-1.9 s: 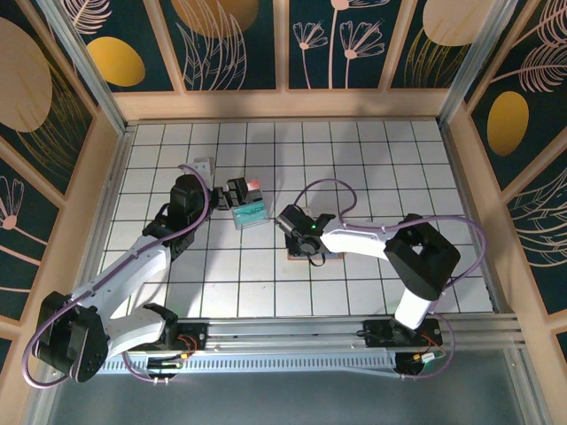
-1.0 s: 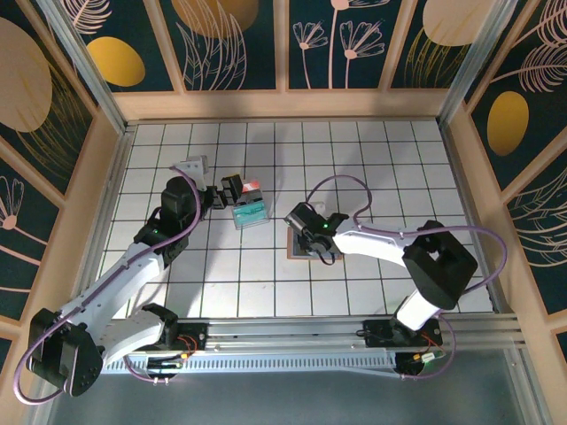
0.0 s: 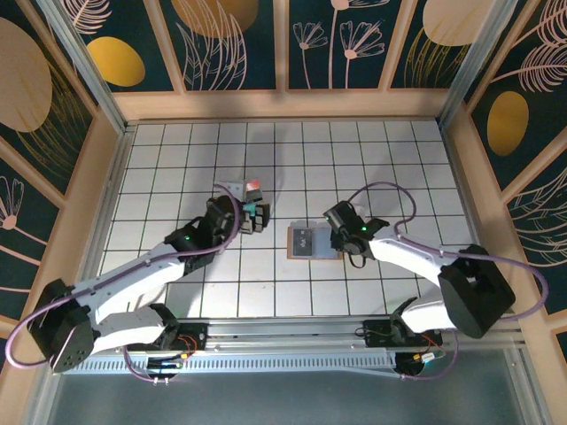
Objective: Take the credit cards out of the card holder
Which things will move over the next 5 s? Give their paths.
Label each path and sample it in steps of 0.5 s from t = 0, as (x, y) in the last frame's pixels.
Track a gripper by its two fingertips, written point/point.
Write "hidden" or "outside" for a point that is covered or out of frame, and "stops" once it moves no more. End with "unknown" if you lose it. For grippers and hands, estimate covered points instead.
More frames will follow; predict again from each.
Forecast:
brown card holder: (315, 243) (315, 243) (315, 243) (311, 241) (302, 240) (294, 242) (300, 246) (308, 249) (312, 249) stops
first black credit card: (302, 242) (302, 242) (302, 242) (299, 241) (289, 240) (282, 243) (288, 246) (297, 250) (301, 251) stops
robot's left gripper: (229, 199)/(262, 202) (255, 225)/(286, 233) (255, 234)/(285, 240) (253, 237)/(283, 242) (238, 232)/(270, 229) (231, 234)/(262, 228) (238, 237)/(269, 232) (242, 235)/(274, 231) (255, 239)/(285, 240) (257, 244)/(287, 246) (257, 245)/(287, 247)
robot's right gripper: (339, 239)/(351, 239) (337, 225)/(344, 227) (317, 231)/(321, 232) (310, 239)/(315, 240) (291, 236)/(296, 236) (290, 238)/(295, 238) (299, 246)/(303, 246) (316, 248)/(320, 249) (311, 243)/(313, 243) (310, 246)/(313, 246) (310, 248)/(313, 249)

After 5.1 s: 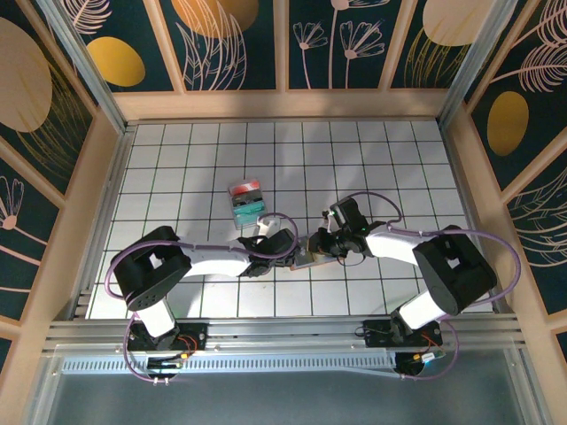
first black credit card: (302, 251) (301, 250) (301, 249) (300, 248) (301, 248) (304, 247) (306, 246) (304, 246) (302, 246) (305, 245) (314, 240)
robot's left gripper: (257, 245)/(287, 247) (256, 244)/(287, 246) (256, 243)/(286, 246) (255, 243)/(286, 246) (255, 243)/(285, 245) (255, 243)/(286, 245) (262, 233)/(293, 237) (262, 238)/(292, 243) stops
robot's right gripper: (309, 248)/(313, 249) (308, 247)/(311, 248) (309, 247)/(310, 248) (306, 246)/(308, 247) (309, 244)/(309, 244) (315, 245)/(315, 245) (315, 244)/(315, 244) (311, 243)/(312, 243) (308, 242)/(310, 243) (310, 243)/(310, 243) (319, 240)/(319, 240)

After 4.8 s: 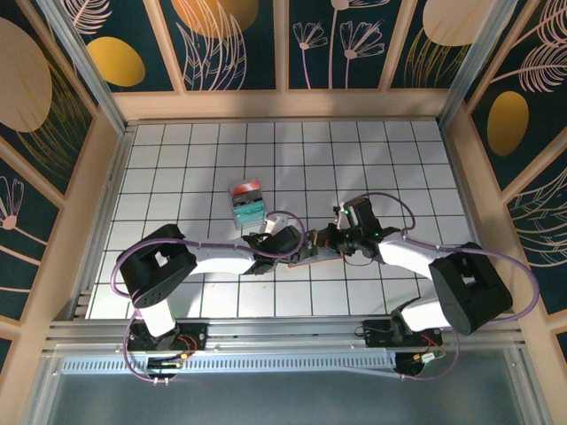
first black credit card: (308, 244) (322, 234) (331, 212) (316, 205) (310, 202) (308, 201) hidden hidden hidden hidden (239, 201)
robot's left gripper: (263, 239)/(294, 243) (264, 237)/(295, 241) (274, 210)/(305, 209) (284, 199)/(305, 199) (296, 199)/(307, 201) (304, 198)/(305, 198) (277, 186)/(277, 186) (253, 177)/(254, 177) (246, 190)/(247, 191) (242, 189)/(242, 190) (247, 191)/(247, 191)
robot's right gripper: (316, 242)/(316, 242) (326, 233)/(327, 233) (338, 212)/(338, 212) (326, 205)/(326, 205) (319, 203)/(319, 203) (318, 202)/(318, 202) (327, 196)/(333, 196) (336, 199)/(346, 200) (346, 201)/(358, 204) (351, 198)/(364, 202) (351, 198)/(364, 202)

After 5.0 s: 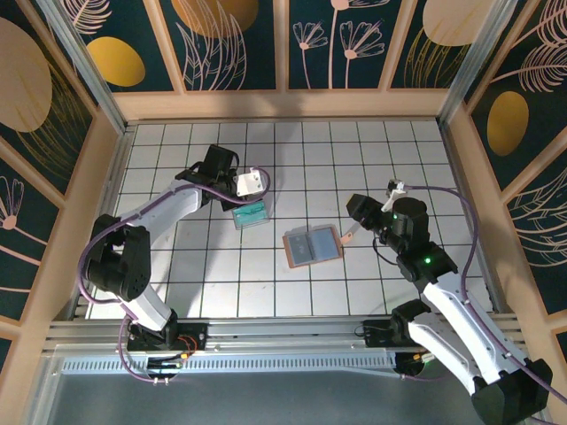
robot's left gripper: (246, 191)/(247, 191) (249, 195)/(249, 196) (249, 187)/(252, 197) (238, 156)/(251, 177) (213, 155)/(245, 168) (192, 186)/(223, 181) (183, 186)/(215, 178) (182, 186)/(214, 178) (182, 186)/(214, 178) (182, 186)/(214, 178) (182, 176)/(214, 170)
robot's right gripper: (351, 198)/(364, 202) (352, 199)/(365, 203) (352, 199)/(365, 203) (333, 214)/(344, 216) (304, 242)/(315, 240) (295, 252)/(311, 248) (294, 255)/(311, 250) (288, 251)/(306, 246) (292, 256)/(309, 251) (295, 255)/(305, 252) (302, 247)/(311, 244)

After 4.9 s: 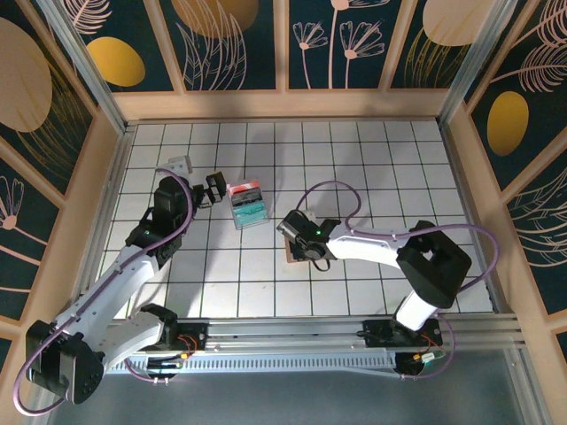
robot's left gripper: (183, 179)/(215, 172) (180, 172)/(213, 165) (180, 171)/(213, 165) (222, 186)/(255, 189) (262, 213)/(293, 222) (272, 226)/(300, 234) (268, 233)/(296, 240) stops
robot's right gripper: (300, 248)/(309, 246) (309, 243)/(321, 241) (328, 243)/(340, 242) (340, 241)/(350, 241) (351, 230)/(360, 232) (332, 224)/(339, 226) (321, 235)/(327, 237) (314, 245)/(320, 246) stops

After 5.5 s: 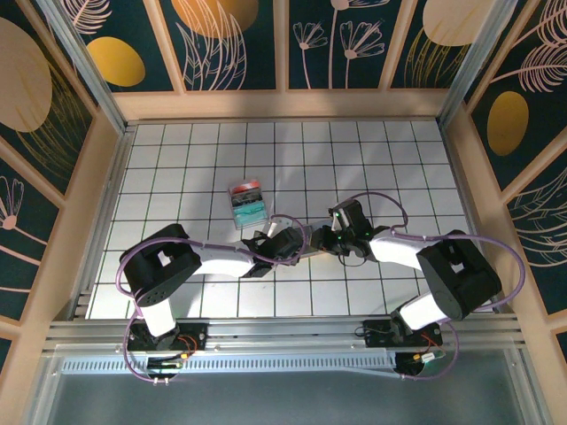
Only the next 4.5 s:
second black credit card: (306, 240) (305, 239) (305, 239) (305, 239) (305, 239) (304, 239) (304, 239) (308, 238) (317, 236) (326, 235)
robot's right gripper: (313, 242)/(319, 244) (312, 242)/(319, 243) (312, 242)/(319, 243) (312, 240)/(319, 241) (311, 240)/(317, 241) (309, 237)/(314, 239) (307, 242)/(310, 243) (312, 236)/(314, 237) (320, 237)/(320, 238) (332, 236)/(332, 236)

